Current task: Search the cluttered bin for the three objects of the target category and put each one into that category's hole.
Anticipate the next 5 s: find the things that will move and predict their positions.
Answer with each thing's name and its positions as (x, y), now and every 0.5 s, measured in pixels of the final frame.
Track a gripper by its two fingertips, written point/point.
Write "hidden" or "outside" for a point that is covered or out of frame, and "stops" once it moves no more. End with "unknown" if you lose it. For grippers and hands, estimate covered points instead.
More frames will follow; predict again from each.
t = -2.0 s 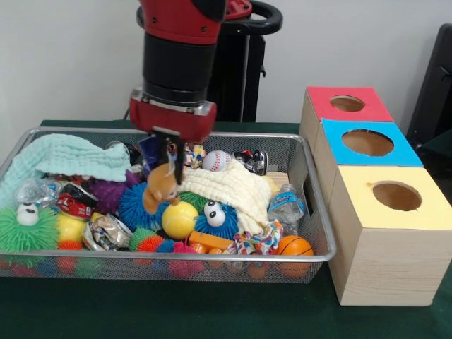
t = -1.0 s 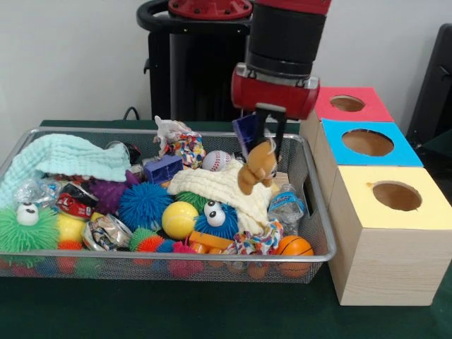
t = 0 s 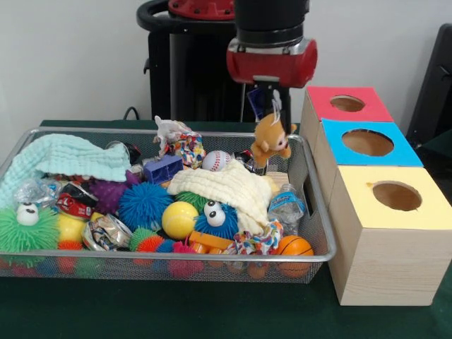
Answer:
brown plush toy: (272, 139) (259, 163) (277, 171) (278, 201) (273, 219) (273, 219) (273, 219) (273, 219) (273, 219) (272, 220) (267, 225)
purple toy block: (261, 105) (249, 133) (266, 142) (262, 169) (255, 185) (257, 185) (266, 188) (272, 190) stops
gripper: (270, 136)/(269, 136) (258, 161)/(257, 161) (286, 169)/(285, 169) (274, 165)/(251, 163) (226, 172)/(202, 170) (226, 176)/(202, 174) (275, 176)/(249, 176) (298, 180)/(272, 181) (291, 185)/(265, 185) (281, 195)/(254, 195) (259, 221)/(232, 220)

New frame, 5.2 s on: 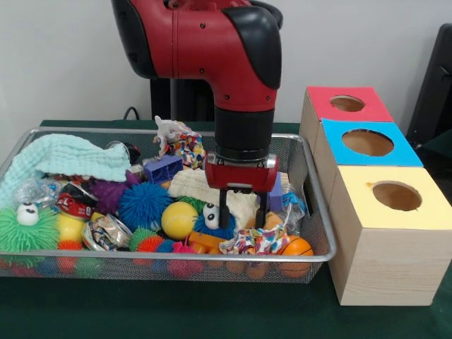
brown plush toy: (266, 227) (260, 232) stops
multicolored dotted cloth: (255, 242) (252, 241) (251, 239) (251, 239) stops
gripper: (252, 229)/(225, 227) (245, 237)/(219, 233) (243, 234)/(217, 229) (235, 219)/(208, 212) (234, 212)/(208, 205) (247, 211)/(221, 203) (263, 211)/(238, 202) (254, 213)/(230, 204) (239, 221)/(215, 211) (244, 221)/(220, 211) (251, 217)/(227, 208)

